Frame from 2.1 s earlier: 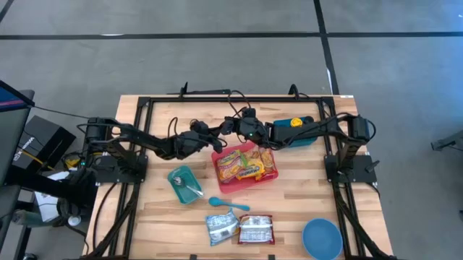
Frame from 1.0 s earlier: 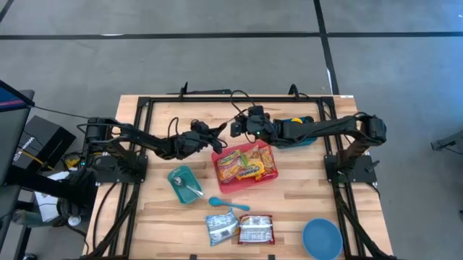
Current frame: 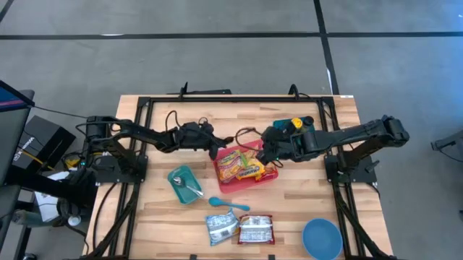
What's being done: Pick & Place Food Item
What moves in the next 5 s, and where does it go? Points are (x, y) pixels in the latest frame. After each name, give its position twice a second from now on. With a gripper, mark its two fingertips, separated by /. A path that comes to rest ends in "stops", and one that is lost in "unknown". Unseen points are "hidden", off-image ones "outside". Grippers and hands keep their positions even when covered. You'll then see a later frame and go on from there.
dark metal spoon: (239, 135) (239, 147) (239, 148) (237, 146) (235, 146) (234, 147) (234, 149) (234, 150) stops
robot's left gripper: (227, 143)/(227, 143) (225, 154)/(225, 154) (225, 154)/(225, 154) (226, 152)/(226, 152) (220, 152)/(220, 152) (219, 153)/(219, 153) (218, 155)/(218, 155) stops
robot's right gripper: (262, 137)/(265, 134) (266, 144)/(269, 140) (267, 135)/(270, 133) (255, 125)/(257, 124) (250, 126)/(252, 125) (249, 147)/(250, 145) (250, 145)/(251, 143) (250, 148)/(252, 146) (250, 150)/(251, 148) (247, 153)/(248, 150) (245, 153)/(246, 151)

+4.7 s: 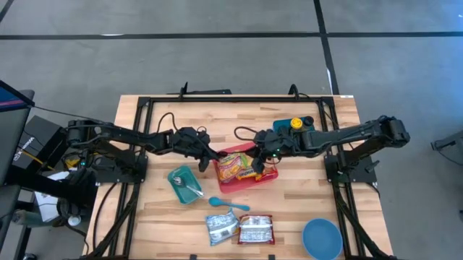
dark metal spoon: (234, 152) (234, 153) (234, 154) (234, 154) (235, 153) (242, 148) (247, 138) (248, 128) (248, 123) (237, 124) (226, 127)
robot's left gripper: (220, 157)/(220, 157) (220, 157)/(220, 157) (220, 157)/(220, 157) (219, 157)/(220, 157) (219, 156)/(220, 157) (220, 153)/(220, 156) (218, 142)/(220, 144) (219, 135)/(220, 138) (223, 138)/(224, 141) (223, 135)/(223, 137) (223, 134)/(224, 137)
robot's right gripper: (246, 153)/(247, 151) (245, 153)/(246, 151) (245, 154)/(245, 153) (244, 153)/(244, 153) (245, 152)/(245, 152) (255, 150)/(255, 150) (261, 141)/(261, 141) (261, 137)/(261, 137) (261, 134)/(261, 134) (254, 134)/(254, 134) (241, 136)/(241, 136)

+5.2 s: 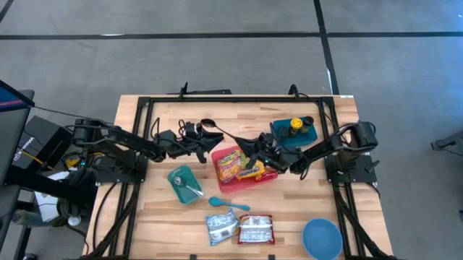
dark metal spoon: (220, 130) (217, 131) (216, 132) (216, 130) (216, 129) (216, 130) (217, 132) (218, 133) (219, 132) (214, 126) (205, 132)
robot's left gripper: (223, 135)/(224, 137) (223, 135)/(224, 137) (222, 133)/(223, 135) (222, 131)/(222, 131) (222, 131)/(222, 131) (222, 132)/(222, 132) (222, 132)/(222, 132) (222, 131)/(222, 131) (222, 130)/(222, 130) (217, 127)/(217, 127) (208, 133)/(208, 133)
robot's right gripper: (236, 138)/(236, 138) (233, 139)/(233, 139) (233, 140)/(233, 140) (232, 137)/(232, 137) (232, 137)/(232, 137) (231, 138)/(232, 138) (231, 139)/(231, 138) (228, 144)/(229, 142) (227, 148)/(229, 145) (227, 157)/(228, 153) (226, 165)/(228, 161)

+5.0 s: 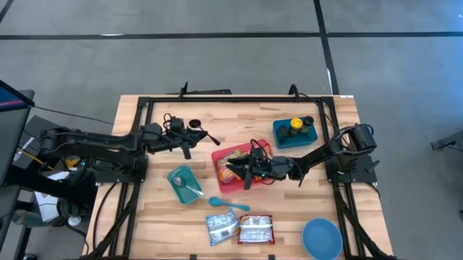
dark metal spoon: (205, 132) (201, 146) (197, 160) (195, 169) (191, 171) (189, 172) (187, 173) (185, 173) (184, 177) (184, 182) (185, 184)
robot's left gripper: (208, 133)/(208, 133) (202, 150)/(202, 150) (198, 164)/(198, 164) (196, 169)/(196, 169) (192, 170)/(192, 170) (191, 173)/(191, 173) (189, 174)/(189, 174) (188, 171)/(188, 171) (187, 178)/(187, 178) (186, 183)/(186, 183) (187, 184)/(187, 184)
robot's right gripper: (226, 165)/(228, 161) (230, 164)/(232, 160) (236, 159)/(238, 154) (227, 160)/(228, 155) (230, 170)/(232, 165) stops

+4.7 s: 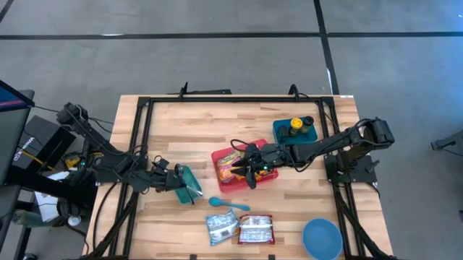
dark metal spoon: (184, 184) (185, 183) (186, 182) (186, 182) (186, 182) (186, 182) (186, 182) (186, 180) (185, 174) stops
robot's left gripper: (186, 185)/(186, 185) (187, 184)/(187, 184) (187, 183)/(187, 183) (187, 183)/(187, 183) (187, 183)/(187, 183) (187, 183)/(187, 183) (187, 183)/(187, 183) (187, 182)/(187, 182) (188, 174)/(188, 174) stops
robot's right gripper: (231, 171)/(232, 166) (232, 172)/(233, 167) (231, 170)/(231, 164) (256, 153)/(256, 152) (280, 151)/(280, 151) (281, 156)/(281, 156) stops

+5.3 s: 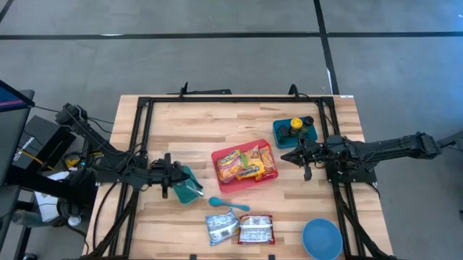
dark metal spoon: (186, 178) (186, 180) (186, 182) (185, 183) (185, 185) stops
robot's left gripper: (190, 176)/(190, 176) (189, 178)/(189, 178) (189, 178)/(189, 178) (185, 179)/(185, 179) (186, 183)/(186, 183) (188, 182)/(188, 182) (188, 184)/(188, 184) (187, 188)/(187, 188) stops

